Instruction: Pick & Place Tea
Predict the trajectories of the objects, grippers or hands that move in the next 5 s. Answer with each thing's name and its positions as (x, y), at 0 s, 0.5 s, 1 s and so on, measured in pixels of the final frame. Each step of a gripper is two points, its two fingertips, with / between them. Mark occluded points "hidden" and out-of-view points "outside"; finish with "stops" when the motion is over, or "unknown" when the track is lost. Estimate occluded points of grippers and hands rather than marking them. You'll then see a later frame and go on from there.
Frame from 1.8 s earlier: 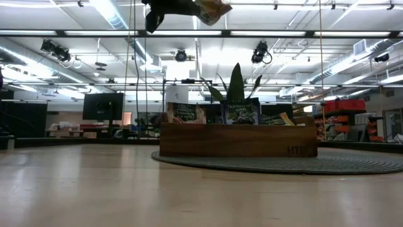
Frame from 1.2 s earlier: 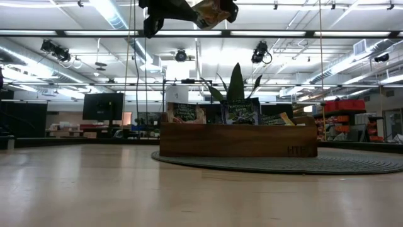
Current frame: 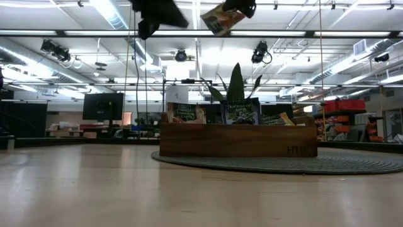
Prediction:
orange tea packet: (222, 19) hidden hidden hidden hidden hidden hidden (227, 11) (241, 14) (242, 19) (249, 26)
robot's left gripper: (186, 28)/(187, 27) outside outside outside outside outside outside (217, 8)/(217, 8) (232, 10)/(232, 10) (231, 11)/(231, 10) (208, 26)/(211, 21)
robot's right gripper: (223, 12)/(223, 12) outside outside outside outside outside outside outside (242, 0)/(241, 16) (239, 12)/(239, 13) (249, 15)/(249, 15)

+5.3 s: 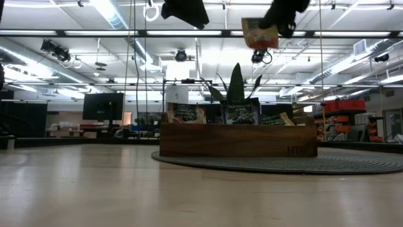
orange tea packet: (260, 33) (272, 82) (279, 109) (283, 118) (286, 123) (290, 127) stops
robot's left gripper: (202, 29)/(207, 24) (204, 27)/(209, 22) (205, 27)/(209, 22) (205, 27)/(209, 22) (205, 27)/(209, 22) (202, 34)/(206, 31) (196, 85)/(192, 84) (212, 117)/(208, 117) (216, 136)/(212, 135) (212, 148)/(208, 147) (209, 141)/(209, 141)
robot's right gripper: (259, 28)/(259, 28) (278, 85)/(278, 85) (279, 103)/(279, 103) (284, 112)/(284, 112) (287, 115)/(286, 117) (277, 80)/(275, 90) (279, 32)/(275, 48) (282, 25)/(279, 44) (277, 19)/(276, 40) (273, 23)/(273, 41) (273, 25)/(273, 41)

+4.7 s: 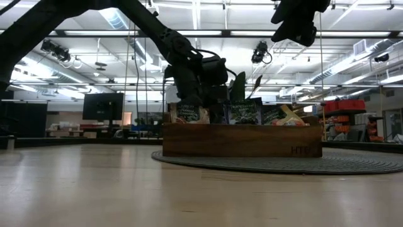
dark purple tea packet: hidden (213, 114) (215, 68) (220, 18) hidden hidden hidden hidden (233, 25) (239, 74) (241, 103)
robot's left gripper: (213, 147)/(210, 147) (207, 131)/(207, 131) (213, 71)/(213, 71) (216, 15)/(216, 14) outside outside outside outside (168, 5)/(172, 6) (158, 11)/(162, 11) (158, 11)/(162, 11)
robot's right gripper: (273, 24)/(273, 41) (273, 26)/(273, 41) (263, 37)/(268, 46) outside/(253, 9) outside outside outside outside outside (245, 78)/(245, 78) (243, 101)/(243, 101)

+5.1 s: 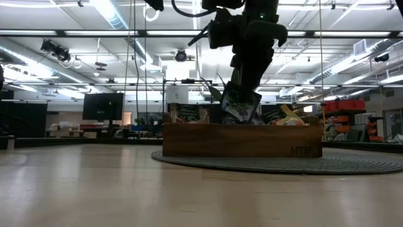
dark purple tea packet: (241, 104) (244, 117) (244, 119) (239, 119) stops
robot's left gripper: (158, 11)/(162, 11) (158, 10)/(162, 11) (159, 10)/(163, 11) (154, 16)/(158, 17) (181, 63)/(186, 62) (197, 96)/(212, 86) (210, 122)/(226, 115) (213, 140)/(233, 135) (211, 149)/(231, 146) (213, 152)/(225, 151) (218, 148)/(219, 148)
robot's right gripper: (243, 100)/(243, 100) (252, 111)/(252, 111) (254, 114)/(253, 114) (249, 71)/(246, 76) (270, 30)/(276, 37) (293, 21)/(300, 27) (299, 42)/(307, 48) (299, 39)/(306, 47) (296, 36)/(303, 46) stops

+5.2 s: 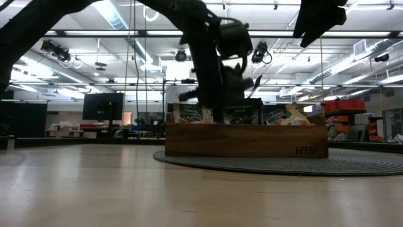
beige tea packet: hidden (212, 71) (209, 43) (208, 39) (210, 73) (206, 89) (201, 106) (196, 123) stops
robot's left gripper: (221, 128)/(221, 128) (213, 71)/(213, 71) (200, 32)/(200, 32) (204, 25)/(204, 25) (203, 63)/(203, 62) (199, 92)/(199, 92) (196, 100)/(196, 100) (192, 111)/(195, 111) (179, 109)/(200, 108) (171, 62)/(203, 59) (180, 42)/(206, 37)
robot's right gripper: (294, 38)/(302, 47) (293, 38)/(301, 47) (291, 39)/(299, 47) (291, 31)/(295, 43) (289, 29)/(294, 41) (292, 35)/(296, 47) (293, 34)/(297, 47) (294, 33)/(298, 46) (293, 32)/(296, 46) (293, 32)/(296, 46) (283, 38)/(288, 50)

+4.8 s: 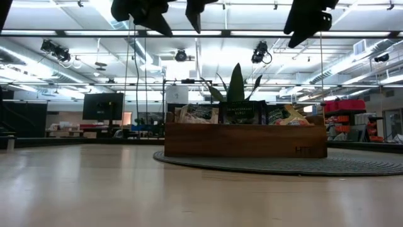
robot's left gripper: (171, 36)/(197, 32) (222, 53)/(248, 49) outside outside outside outside outside outside (120, 55)/(116, 39) (112, 52)/(108, 36) (110, 70)/(105, 55)
robot's right gripper: (285, 35)/(290, 48) (299, 32)/(302, 44) outside/(336, 14) outside/(333, 6) outside/(313, 4) outside/(299, 5) outside/(299, 4) outside/(298, 7) outside/(298, 11) outside/(295, 16) outside/(297, 20)

